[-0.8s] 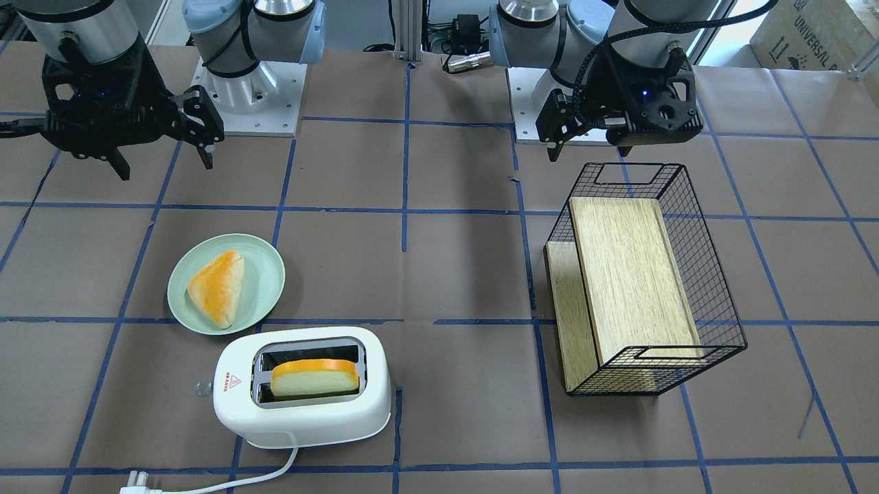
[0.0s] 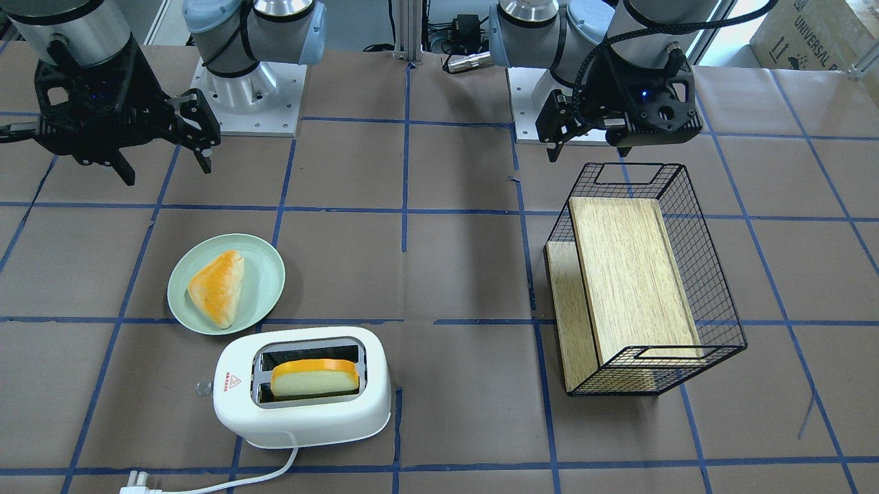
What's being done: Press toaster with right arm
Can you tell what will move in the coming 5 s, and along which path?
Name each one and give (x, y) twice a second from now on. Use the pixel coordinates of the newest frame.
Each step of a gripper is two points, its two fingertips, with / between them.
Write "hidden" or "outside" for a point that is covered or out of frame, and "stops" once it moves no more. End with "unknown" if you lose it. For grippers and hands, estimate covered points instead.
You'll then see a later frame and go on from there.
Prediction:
left gripper: (206, 173)/(209, 170) (167, 241)/(170, 237) (148, 299)/(150, 293) (172, 332)/(174, 326) (195, 365)/(197, 358) (204, 375)/(206, 368) (209, 379)/(210, 372) (213, 382)/(213, 376) (212, 385)/(212, 378) (196, 381)/(196, 374) (180, 378)/(180, 370)

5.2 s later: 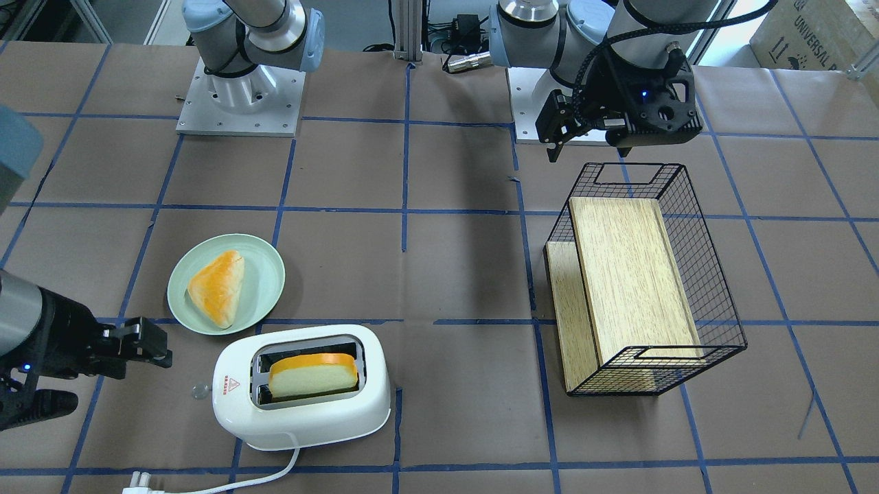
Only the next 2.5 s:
left gripper: (172, 364)/(172, 355) (179, 287)/(180, 281) (187, 210)/(189, 207) (193, 170)/(196, 168) (197, 171)/(200, 168) (200, 172)/(203, 169)

